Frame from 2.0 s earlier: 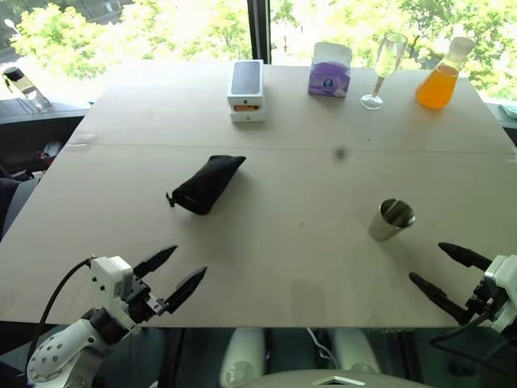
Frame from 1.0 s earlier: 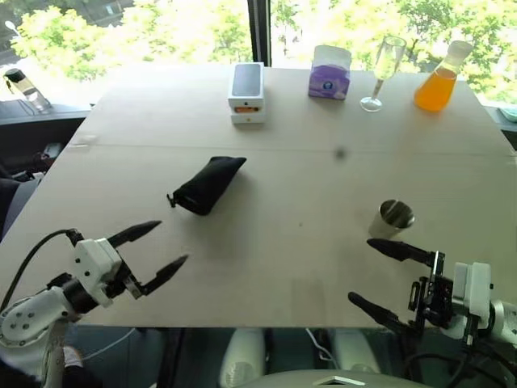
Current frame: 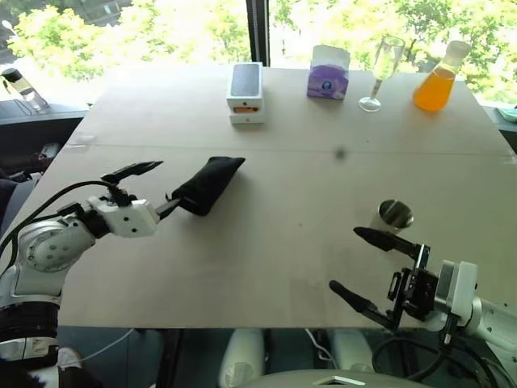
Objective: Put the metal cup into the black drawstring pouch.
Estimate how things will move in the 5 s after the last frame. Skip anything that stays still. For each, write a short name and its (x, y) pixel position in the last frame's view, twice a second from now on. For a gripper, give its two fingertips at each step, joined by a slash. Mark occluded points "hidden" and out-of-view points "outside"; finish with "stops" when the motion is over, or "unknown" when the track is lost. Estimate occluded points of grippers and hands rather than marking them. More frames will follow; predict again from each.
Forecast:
black drawstring pouch: (206, 186) (210, 184) (225, 186) (257, 196) (288, 207) (295, 204) (297, 202) (298, 200) (294, 195) (281, 208) (279, 200)
metal cup: (391, 220) (391, 220) (391, 220) (391, 220) (391, 220) (391, 220) (391, 220) (389, 217) (332, 206) (312, 194) hidden
left gripper: (163, 162)/(183, 199) (175, 168)/(187, 193) (207, 185)/(208, 190) (256, 192)/(255, 198) (305, 198)/(302, 205) (313, 197)/(310, 204) (314, 196)/(312, 202) (315, 195)/(313, 201) (313, 189)/(311, 196) stops
right gripper: (354, 230)/(330, 283) (355, 229)/(329, 281) (359, 227)/(333, 274) (369, 217)/(345, 257) (380, 208)/(356, 240) (389, 202)/(367, 229) (387, 204)/(373, 225) (381, 203)/(372, 218) (341, 195)/(338, 198) (328, 181)/(325, 184) (312, 194)/(309, 198)

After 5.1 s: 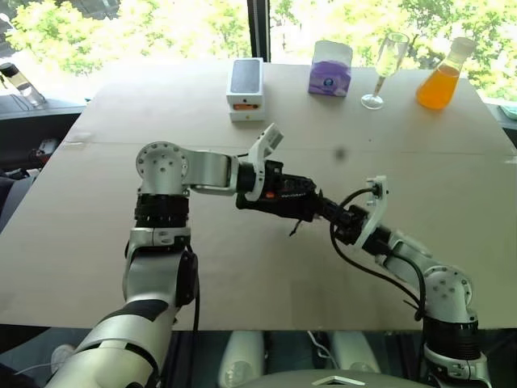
black drawstring pouch: (279, 198) (280, 195) (280, 193) (285, 190) (301, 197) (314, 198) (315, 192) (316, 190) (316, 194) (317, 197) (318, 199)
left gripper: (313, 186)/(312, 192) (315, 181)/(313, 188) (315, 176)/(313, 183) (318, 172)/(317, 180) (326, 181)/(325, 189) (334, 185)/(333, 193) (333, 182)/(332, 189) (334, 179)/(334, 185) (334, 182)/(334, 189) (333, 186)/(334, 192) (334, 188)/(335, 194)
right gripper: (309, 196)/(306, 201) (304, 195)/(301, 201) (299, 195)/(297, 202) (294, 192)/(292, 200) (309, 195)/(306, 203) (327, 195)/(324, 205) (337, 199)/(330, 209) (354, 202)/(338, 212) (336, 201)/(327, 208) (318, 200)/(316, 205) (318, 202)/(316, 206)

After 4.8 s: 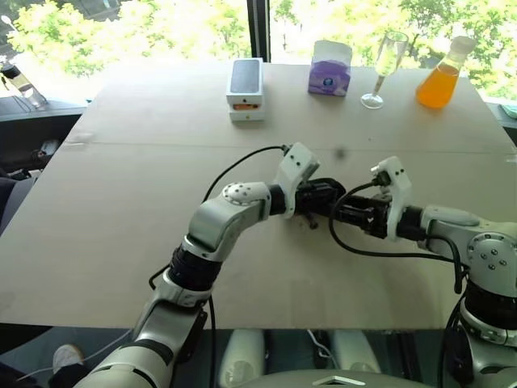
black drawstring pouch: (317, 199) (318, 200) (326, 195) (339, 182) (339, 180) (340, 180) (339, 180) (339, 182) (331, 187) (336, 196) (339, 190)
left gripper: (334, 188)/(335, 194) (334, 189)/(335, 195) (334, 184)/(337, 192) (330, 170)/(341, 184) (345, 161)/(356, 179) (353, 159)/(366, 177) (355, 160)/(371, 177) (358, 164)/(366, 173) (355, 171)/(357, 179) (334, 185)/(335, 191) (333, 167)/(334, 172)
right gripper: (317, 201)/(315, 206) (319, 202)/(317, 207) (334, 186)/(332, 190) (349, 152)/(347, 156) (352, 144)/(350, 148) (351, 144)/(348, 148) (351, 145)/(348, 149) (355, 142)/(353, 146) (389, 92)/(386, 97) outside (427, 126)/(425, 130)

